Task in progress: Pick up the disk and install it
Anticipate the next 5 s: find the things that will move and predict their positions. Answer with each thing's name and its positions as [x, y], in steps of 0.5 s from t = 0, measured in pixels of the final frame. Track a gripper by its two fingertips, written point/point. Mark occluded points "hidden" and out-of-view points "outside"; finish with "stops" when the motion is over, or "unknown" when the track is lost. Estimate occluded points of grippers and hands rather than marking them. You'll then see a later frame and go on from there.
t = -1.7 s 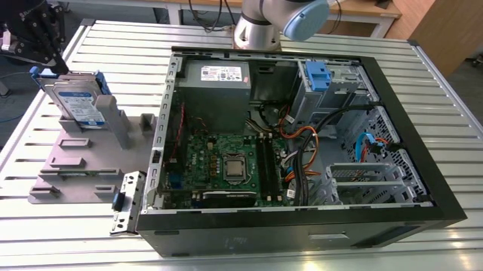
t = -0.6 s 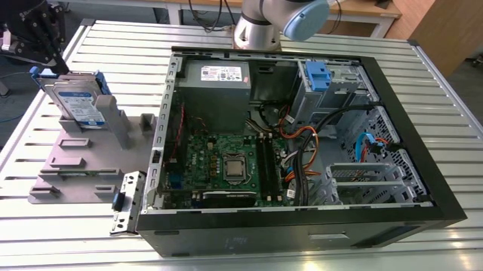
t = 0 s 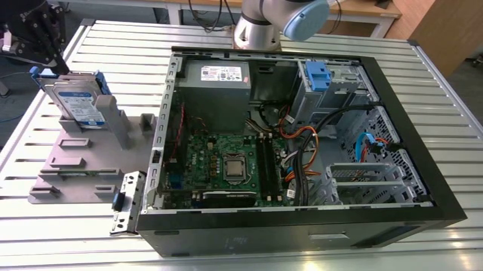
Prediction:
black two-finger gripper: [63, 74]/[66, 71] [64, 74]/[67, 71] [65, 75]/[67, 72] [66, 75]/[68, 72] [67, 75]/[68, 72] [67, 76]/[69, 72] [66, 78]/[70, 71] [61, 80]/[72, 66] [59, 81]/[73, 65] [60, 82]/[73, 66] [63, 87]/[76, 70]

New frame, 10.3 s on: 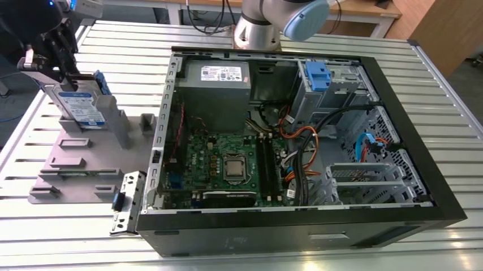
hard disk in blue caddy: [79, 102] [79, 101] [79, 100] [78, 99] [78, 99] [78, 99] [77, 97] [74, 91] [70, 84] [64, 74] [62, 69]
black two-finger gripper: [70, 91]/[75, 82] [70, 91]/[75, 82] [69, 89]/[75, 80] [68, 88]/[73, 79] [68, 88]/[73, 79] [68, 88]/[73, 79] [67, 86]/[72, 77] [62, 79]/[68, 70] [56, 70]/[62, 61] [49, 59]/[55, 50] [45, 53]/[51, 44]

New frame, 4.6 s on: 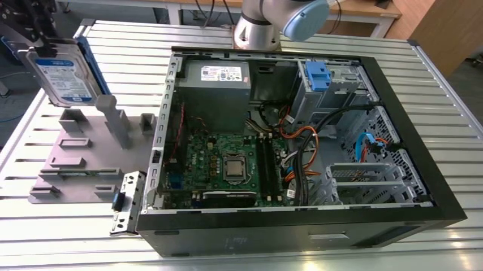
hard disk in blue caddy: [63, 72] [61, 69] [59, 65] [57, 61] [54, 57] [51, 50] [47, 42] [43, 34] [39, 26] [37, 23] [36, 22]
black two-finger gripper: [48, 57]/[54, 48] [44, 52]/[50, 43] [41, 47]/[47, 38] [37, 42]/[43, 34] [34, 37]/[40, 29] outside outside outside outside outside outside

